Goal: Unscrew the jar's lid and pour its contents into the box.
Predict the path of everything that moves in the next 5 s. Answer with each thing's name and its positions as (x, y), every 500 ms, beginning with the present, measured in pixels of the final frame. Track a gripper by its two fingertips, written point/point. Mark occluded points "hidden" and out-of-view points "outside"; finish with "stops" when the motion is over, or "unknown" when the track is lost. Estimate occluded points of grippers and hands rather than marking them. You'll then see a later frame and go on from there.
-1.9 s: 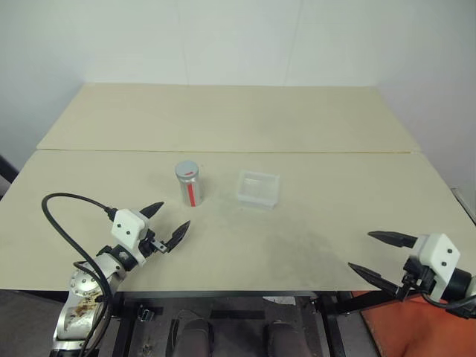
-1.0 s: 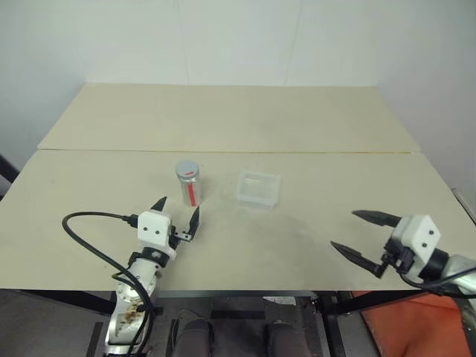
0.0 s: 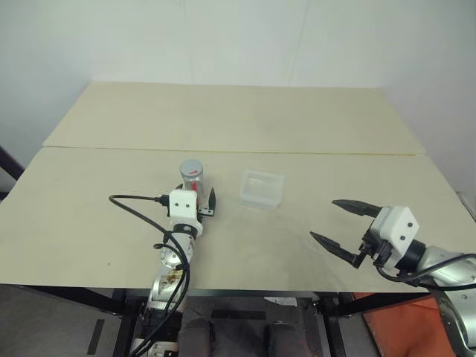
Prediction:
silver jar with red stripe: (193, 185) (195, 185) (195, 183) (210, 176) (234, 180) (246, 185) (245, 186) (240, 188) (239, 189) (240, 189) (232, 182)
gray lid with red mark: (191, 168) (192, 167) (193, 166) (210, 159) (235, 165) (248, 170) (247, 172) (243, 172) (242, 174) (242, 175) (233, 167)
clear plastic box: (262, 189) (263, 190) (263, 190) (260, 189) (260, 189) (268, 193) stops
left gripper: (183, 183)/(213, 187) (184, 181)/(215, 184) (185, 177)/(207, 178) (201, 170)/(222, 175) (225, 174)/(245, 186) (237, 177)/(254, 193) (236, 178)/(254, 194) (232, 178)/(251, 196) (231, 180)/(252, 196) (231, 181)/(252, 196) (223, 175)/(245, 187)
right gripper: (309, 232)/(332, 202) (309, 233)/(332, 204) (309, 235)/(331, 206) (283, 201)/(309, 176) (239, 181)/(265, 159) (231, 176)/(257, 155) (230, 175)/(249, 158) (227, 180)/(242, 159) (230, 185)/(234, 162) (237, 190)/(236, 158) (230, 172)/(247, 141)

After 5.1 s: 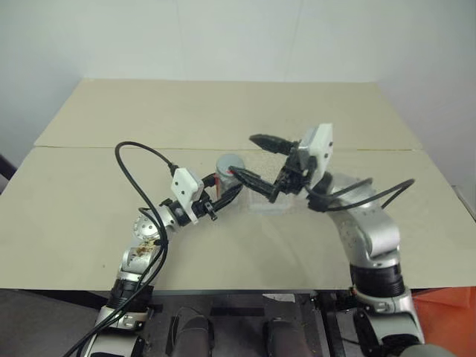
silver jar with red stripe: (230, 180) (231, 179) (233, 178) (234, 178) (245, 181) (244, 182) (240, 179) stops
gray lid with red mark: (231, 165) (232, 164) (234, 162) (235, 164) (246, 166) (245, 167) (242, 165) stops
left gripper: (221, 173)/(243, 184) (222, 173)/(242, 187) (224, 171)/(243, 187) (225, 173)/(245, 187) (235, 173)/(260, 187) (234, 173)/(257, 187) (231, 172)/(254, 184) (227, 174)/(245, 191) (227, 175)/(247, 190) (228, 174)/(251, 185) (227, 174)/(249, 186)
right gripper: (228, 167)/(249, 138) (217, 170)/(242, 144) (219, 167)/(238, 149) (221, 171)/(237, 150) (232, 169)/(229, 150) (240, 156)/(237, 135) (253, 154)/(261, 124) (221, 176)/(242, 144) (220, 173)/(242, 144) (238, 168)/(260, 141) (235, 168)/(259, 141)

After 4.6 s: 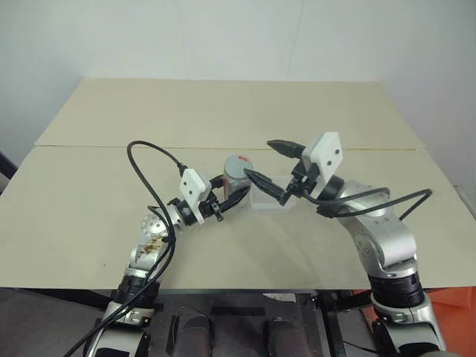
gray lid with red mark: (239, 166) (238, 165) (238, 165) (240, 164) (246, 163) (246, 162) (247, 158) (244, 157) stops
right gripper: (243, 169)/(267, 142) (233, 168)/(256, 141) (222, 167)/(246, 140) (220, 167)/(244, 141) (240, 169)/(264, 144) (241, 169)/(265, 142) (225, 155)/(249, 127) (227, 156)/(251, 130) (236, 166)/(258, 139) (234, 167)/(255, 142) (230, 165)/(248, 143)

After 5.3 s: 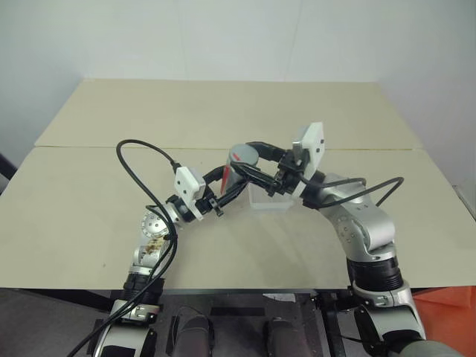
silver jar with red stripe: (238, 171) (239, 169) (237, 171) (227, 168) (225, 156) (246, 152) (271, 157) (275, 149) (248, 120) (212, 143) (208, 174)
gray lid with red mark: (244, 155) (249, 150) (282, 140) (321, 200) (331, 223) (334, 227) (334, 228) (333, 227) (333, 226) (329, 224) (328, 223)
left gripper: (228, 166)/(248, 179) (231, 161)/(251, 176) (227, 164)/(247, 178) (218, 160)/(238, 173) (216, 149)/(234, 162) (244, 150)/(251, 144) (277, 154)/(281, 154) (281, 146)/(286, 148) (241, 113)/(258, 123) (203, 138)/(222, 142) (199, 169)/(218, 174)
right gripper: (230, 163)/(245, 144) (236, 155)/(251, 141) (268, 144)/(285, 129) (307, 202)/(325, 192) (322, 216)/(345, 201) (321, 212)/(345, 189) (320, 215)/(345, 191) (320, 214)/(346, 191) (319, 211)/(345, 189) (310, 210)/(336, 189) (308, 213)/(333, 192)

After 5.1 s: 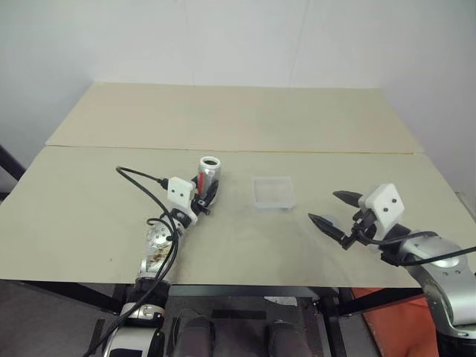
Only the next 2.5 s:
silver jar with red stripe: (208, 180) (202, 187) stops
left gripper: (200, 175)/(219, 180) (191, 181)/(222, 189) (182, 189)/(210, 200) (163, 198)/(189, 217) (145, 207)/(168, 234) (129, 213)/(154, 243)
right gripper: (308, 213)/(332, 193) (307, 214)/(332, 193) (304, 210)/(329, 189) (311, 218)/(331, 193) (319, 227)/(333, 198) (324, 228)/(335, 196)

